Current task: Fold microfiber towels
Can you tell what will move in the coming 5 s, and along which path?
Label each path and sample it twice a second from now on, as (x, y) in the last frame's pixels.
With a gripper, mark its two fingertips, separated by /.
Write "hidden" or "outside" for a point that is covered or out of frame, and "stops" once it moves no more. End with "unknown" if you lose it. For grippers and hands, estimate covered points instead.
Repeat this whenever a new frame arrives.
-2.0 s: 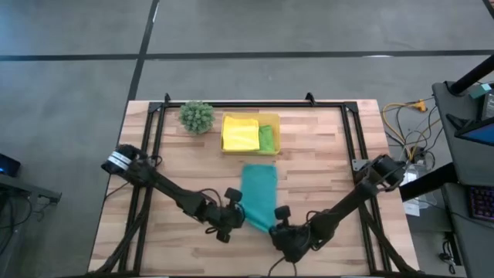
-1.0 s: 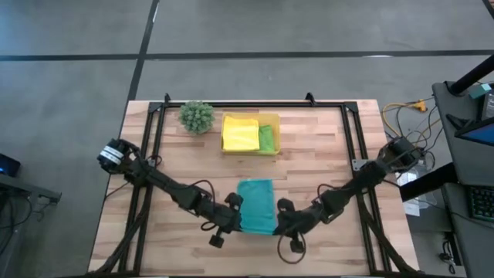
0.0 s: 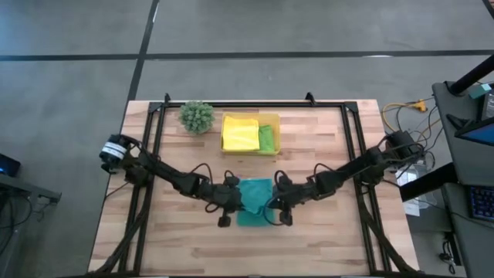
teal microfiber towel: (255, 202) (252, 195) (251, 191) (252, 184) (253, 177) (253, 171) (252, 171) (252, 172) (251, 183) stops
robot's left gripper: (246, 210)/(246, 210) (239, 193)/(239, 193) (240, 182)/(240, 182) (243, 179)/(243, 179) (243, 169)/(243, 169) (240, 157)/(240, 157) (242, 149)/(246, 155) (244, 175)/(245, 179) (244, 196)/(244, 198) (244, 182)/(244, 183) (243, 177)/(243, 179)
robot's right gripper: (268, 206)/(268, 206) (267, 197)/(267, 197) (266, 188)/(266, 188) (271, 179)/(271, 179) (272, 172)/(272, 172) (273, 162)/(274, 160) (262, 172)/(264, 167) (260, 177)/(263, 170) (261, 190)/(264, 179) (267, 213)/(266, 199) (267, 202)/(264, 190)

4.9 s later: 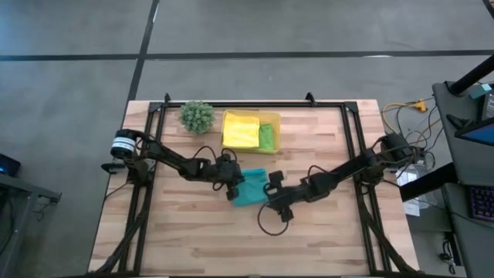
robot's left gripper: (243, 177)/(243, 179) (242, 178)/(242, 179) (242, 177)/(242, 179) (242, 177)/(242, 179) (242, 177)/(242, 179) (246, 170)/(247, 172) (245, 166)/(246, 172) (251, 171)/(250, 182) (259, 182)/(258, 193) (256, 184)/(257, 195) (251, 187)/(251, 187)
robot's right gripper: (266, 206)/(263, 193) (274, 202)/(268, 192) (267, 201)/(262, 192) (264, 195)/(262, 186) (265, 193)/(264, 189) (263, 195)/(263, 195) (261, 197)/(261, 197) (263, 187)/(263, 187) (270, 180)/(270, 180) stops

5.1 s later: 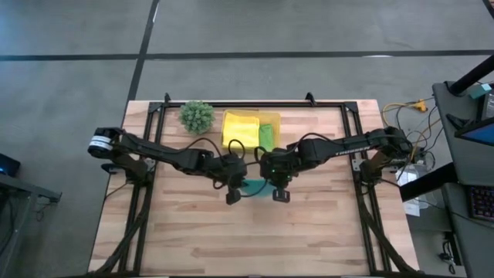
teal microfiber towel: (258, 187) (257, 173) (255, 160) (254, 146) (257, 131) (262, 119) (263, 111) (263, 102) (263, 108) (262, 118) (261, 127)
robot's left gripper: (249, 185)/(249, 185) (245, 176)/(245, 176) (244, 166)/(244, 166) (244, 141)/(244, 141) (246, 123)/(246, 123) (251, 110)/(251, 110) (250, 102)/(250, 102) (250, 82)/(250, 82) (249, 103)/(249, 103) (247, 123)/(247, 123) (246, 134)/(246, 134)
robot's right gripper: (271, 183)/(271, 183) (270, 183)/(270, 183) (269, 167)/(269, 167) (267, 149)/(267, 149) (272, 127)/(272, 127) (277, 114)/(277, 114) (276, 108)/(276, 107) (276, 91)/(277, 91) (275, 112)/(275, 112) (273, 128)/(273, 128) (272, 140)/(272, 140)

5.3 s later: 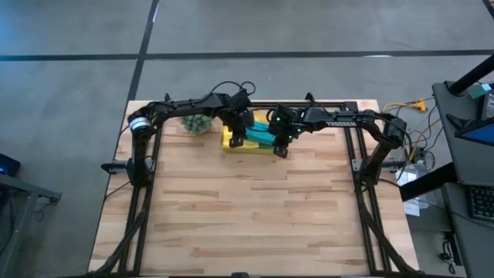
robot's left gripper: (246, 136)/(246, 137) (240, 132)/(240, 138) (235, 125)/(237, 131) (233, 126)/(234, 129) (232, 128)/(233, 131) (234, 126)/(235, 129) (248, 106)/(248, 109) (188, 65)/(186, 68) (151, 67)/(149, 70) (144, 93)/(143, 94) (157, 107)/(156, 108)
robot's right gripper: (273, 145)/(273, 143) (271, 139)/(273, 133) (254, 137)/(254, 136) (249, 147)/(249, 147) (257, 150)/(257, 150) (257, 143)/(257, 143) (271, 114)/(271, 114) (357, 68)/(357, 68) (438, 80)/(436, 76) (409, 98)/(405, 95) (393, 106)/(390, 104)

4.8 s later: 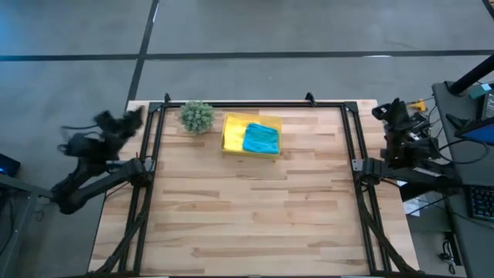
robot's left gripper: (145, 103)/(144, 104) (166, 111)/(165, 112) (187, 128)/(186, 129) (196, 146)/(196, 147) (200, 157)/(201, 159) (199, 164)/(200, 165) (198, 167)/(200, 168) (198, 168)/(200, 169) (200, 166)/(202, 167) (202, 162)/(203, 164) (195, 188)/(193, 191)
robot's right gripper: (400, 100)/(396, 98) (377, 112)/(375, 110) (347, 120)/(345, 119) (316, 146)/(316, 145) (308, 160)/(308, 159) stops

